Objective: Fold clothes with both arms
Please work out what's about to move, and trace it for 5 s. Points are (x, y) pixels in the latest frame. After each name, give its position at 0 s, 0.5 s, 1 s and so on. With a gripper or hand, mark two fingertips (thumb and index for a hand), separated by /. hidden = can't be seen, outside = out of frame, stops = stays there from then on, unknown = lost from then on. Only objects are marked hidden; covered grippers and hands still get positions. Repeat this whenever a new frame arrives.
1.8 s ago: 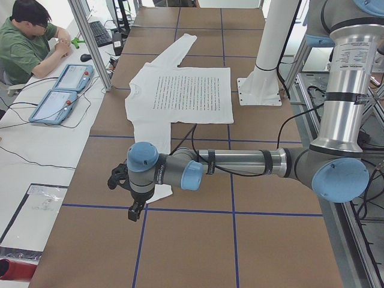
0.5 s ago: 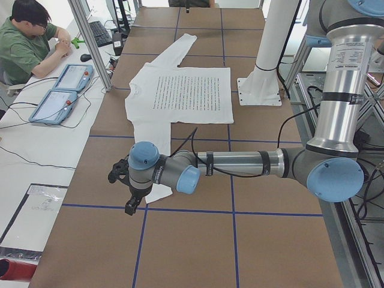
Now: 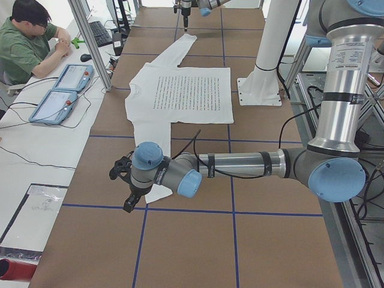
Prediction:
robot's left gripper: (131, 208)/(144, 190) (134, 202)/(147, 184) (132, 199)/(146, 181) (132, 197)/(145, 179) (132, 198)/(146, 180) (132, 197)/(146, 179) (132, 197)/(145, 179) (133, 197)/(146, 179) (133, 198)/(147, 180) (136, 200)/(148, 182) (135, 201)/(148, 182)
robot's right gripper: (187, 31)/(186, 27) (185, 35)/(185, 31) (187, 37)/(186, 32) (188, 38)/(187, 34) (187, 38)/(187, 36) (186, 35)/(186, 35) (182, 32)/(182, 32) (170, 41)/(170, 41) (163, 58)/(163, 57) (163, 77)/(163, 77) (168, 89)/(168, 88)

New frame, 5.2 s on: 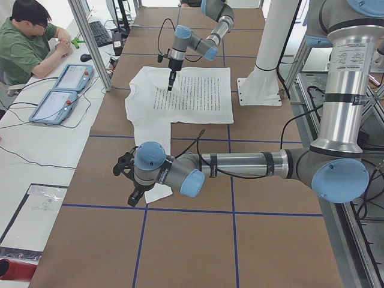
robot's left gripper: (135, 201)/(148, 182) (136, 201)/(148, 183) (135, 201)/(148, 182) (134, 202)/(145, 182) (147, 197)/(151, 178) (156, 200)/(158, 182) (157, 203)/(158, 186) (154, 204)/(156, 188) (156, 204)/(157, 189) (156, 202)/(158, 189) (157, 198)/(158, 191)
robot's right gripper: (170, 92)/(170, 91) (173, 98)/(173, 98) (169, 103)/(169, 101) (168, 99)/(169, 92) (170, 73)/(172, 65) (175, 48)/(175, 40) (176, 42)/(176, 35) stops

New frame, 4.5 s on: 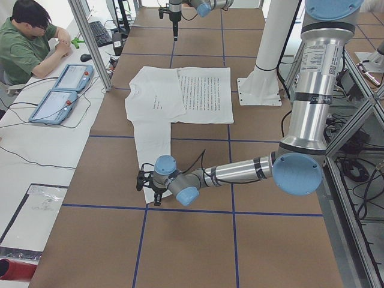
white long-sleeved printed shirt: (173, 109) (174, 108) (174, 107) (174, 105) (176, 102) (177, 98) (179, 95) stops
robot's left gripper: (156, 202)/(158, 189) (157, 198)/(158, 191) (157, 186)/(157, 186) (154, 167)/(154, 167) (147, 128)/(148, 128) (153, 89)/(153, 88) (160, 60)/(160, 59) (173, 53)/(173, 53) (177, 61)/(177, 61) (186, 66)/(186, 65) (187, 70)/(186, 59)
robot's right gripper: (176, 41)/(176, 34) (176, 40)/(176, 33) (176, 40)/(176, 32) (178, 38)/(178, 31) (182, 36)/(182, 29) (188, 35)/(188, 28) (191, 34)/(190, 27) stops

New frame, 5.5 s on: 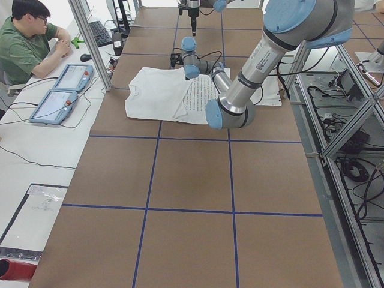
robot's left gripper: (187, 80)/(187, 68) (191, 91)/(193, 79) (198, 103)/(200, 90) stops
robot's right gripper: (195, 37)/(195, 31) (205, 47)/(205, 41) (220, 61)/(220, 55) (229, 69)/(228, 62) (228, 71)/(228, 64) (228, 72)/(228, 65) stops

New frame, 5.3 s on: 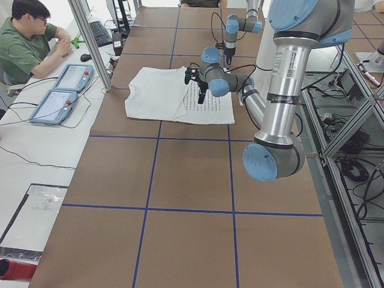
hand on the left: (62, 41)/(68, 41) (62, 41)/(68, 41) (62, 41)/(68, 41) (63, 41)/(69, 41) (69, 40)/(75, 41) (74, 39)/(81, 41) stops
hand on the right: (60, 42)/(65, 46) (60, 42)/(65, 46) (60, 42)/(65, 46) (59, 43)/(63, 46) (54, 45)/(56, 49) (49, 47)/(50, 52) (48, 48)/(47, 53) (49, 48)/(48, 53) (50, 49)/(50, 53) stops
robot's left gripper: (200, 103)/(202, 90) (200, 106)/(202, 93) (212, 114)/(211, 102) (227, 120)/(225, 108) (229, 123)/(226, 113) (233, 124)/(230, 116) (233, 123)/(231, 118) (232, 121)/(231, 118) (232, 119)/(231, 118) (233, 112)/(232, 112) (237, 104)/(237, 104)
robot's right gripper: (228, 70)/(228, 70) (228, 69)/(228, 69) (225, 69)/(225, 69) (223, 67)/(223, 67) (222, 66)/(222, 66) (222, 67)/(222, 66) (222, 66)/(222, 66) (222, 66)/(222, 66) (221, 66)/(221, 66) (222, 64)/(222, 64) (229, 57)/(229, 57)

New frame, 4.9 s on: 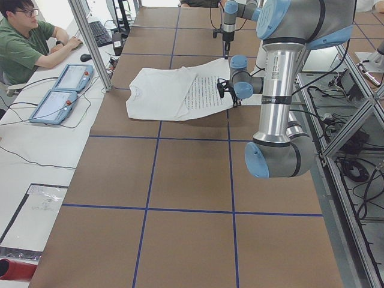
white long-sleeved printed shirt: (182, 92) (188, 91) (194, 90) (197, 90) (191, 91) (184, 92) (181, 92) stops
hand on the right: (52, 49)/(52, 53) (52, 49)/(52, 53) (52, 49)/(52, 53) (52, 46)/(51, 50) (49, 35)/(47, 36) (47, 24)/(44, 22) (46, 19)/(42, 16) stops
robot's left gripper: (236, 106)/(236, 105) (248, 98)/(248, 97) (255, 90)/(255, 90) (242, 88)/(242, 88) (216, 90)/(216, 89) (196, 93)/(196, 92) (175, 100)/(175, 99) (166, 109)/(166, 108) (163, 107)/(163, 107) (161, 106)/(161, 105) (160, 107)/(159, 105)
robot's right gripper: (228, 59)/(228, 59) (237, 49)/(237, 49) (243, 43)/(243, 43) (229, 42)/(229, 42) (205, 44)/(205, 44) (186, 43)/(186, 43) (176, 46)/(176, 46) (170, 50)/(170, 50) (167, 50)/(167, 50) (168, 55)/(168, 55) (169, 57)/(170, 57)

